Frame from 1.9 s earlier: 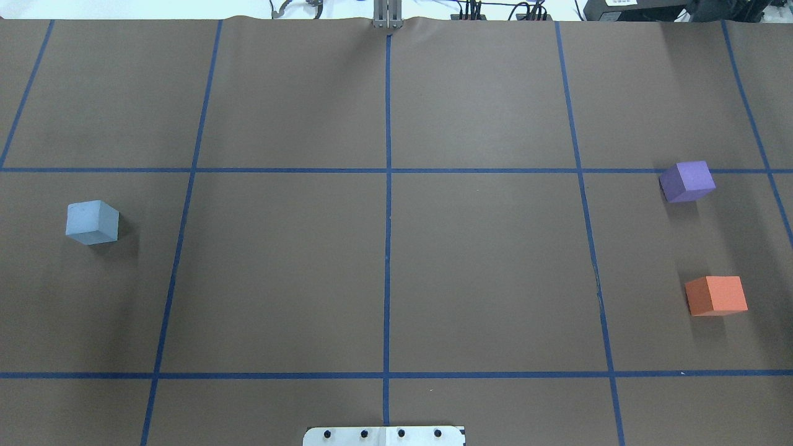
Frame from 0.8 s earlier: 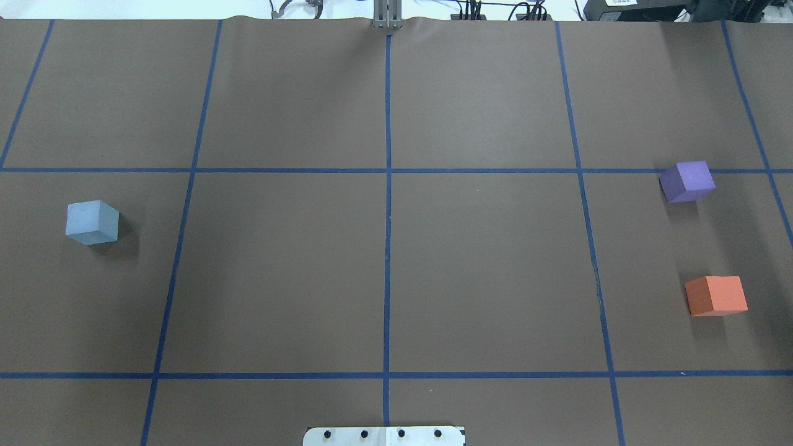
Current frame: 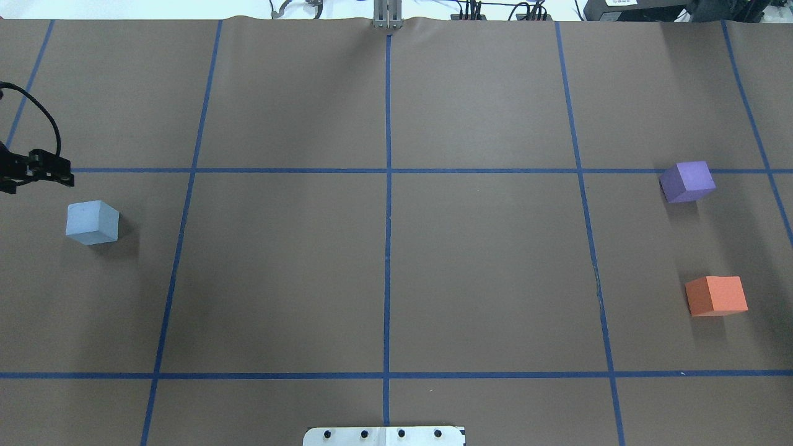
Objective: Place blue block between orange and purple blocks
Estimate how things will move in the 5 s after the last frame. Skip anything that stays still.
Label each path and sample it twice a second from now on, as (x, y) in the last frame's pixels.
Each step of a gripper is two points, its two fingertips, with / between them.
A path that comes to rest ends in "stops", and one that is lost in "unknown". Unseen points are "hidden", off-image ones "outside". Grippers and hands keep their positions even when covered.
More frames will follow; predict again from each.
light blue block: (92, 223) (92, 223) (92, 223) (103, 216) (152, 194) (273, 198) (388, 202) (392, 210) (395, 214) stops
robot's left gripper: (15, 186)/(69, 181) (56, 212)/(105, 207) (71, 228)/(114, 226) (80, 229)/(111, 226) (143, 191)/(176, 188) (295, 186)/(326, 187) (373, 205)/(401, 205) (379, 217)/(406, 218) (369, 204)/(410, 204) (313, 154)/(364, 153) (165, 82)/(219, 86)
robot's right gripper: outside outside outside outside outside outside outside (764, 38)/outside (676, 22)/(741, 37) (543, 76)/(612, 87) (404, 153)/(465, 163)

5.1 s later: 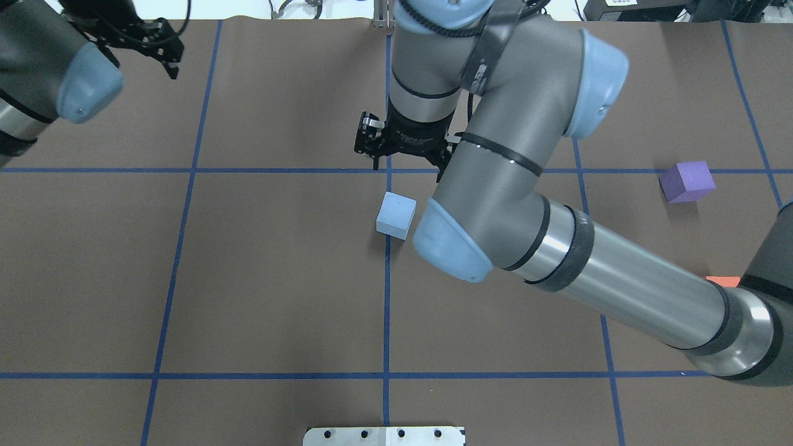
light blue block: (396, 216) (396, 216) (396, 216) (396, 216) (401, 211) (422, 187) (557, 156) (670, 159) (692, 178) (711, 197) (722, 215)
robot's left gripper: (118, 69)/(173, 76) (31, 62)/(85, 73) (26, 65)/(79, 77) (25, 69)/(79, 81) (24, 71)/(77, 84) (23, 69)/(76, 82) outside/(46, 82) outside outside stops
robot's right gripper: (380, 166)/(438, 177) (358, 196)/(406, 207) (369, 206)/(415, 215) (375, 215)/(419, 222) (379, 220)/(410, 223) (398, 190)/(428, 194) (536, 163)/(571, 161) (649, 172)/(683, 163) (693, 201)/(722, 193) (707, 215)/(734, 209) (708, 224)/(734, 219)

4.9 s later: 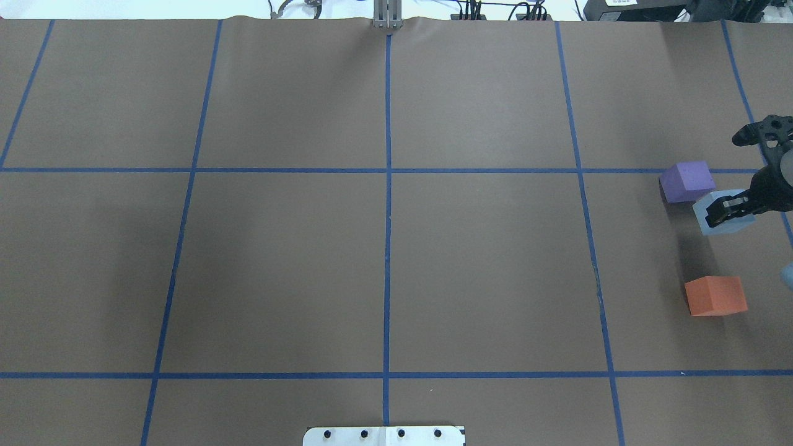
light blue block: (725, 212) (714, 222) (704, 232) (696, 237) stops
robot's right gripper: (710, 222)/(736, 216) (699, 233)/(725, 227) (691, 242)/(716, 235) (684, 243)/(713, 236) (689, 225)/(732, 214) (781, 171)/outside outside outside outside outside outside

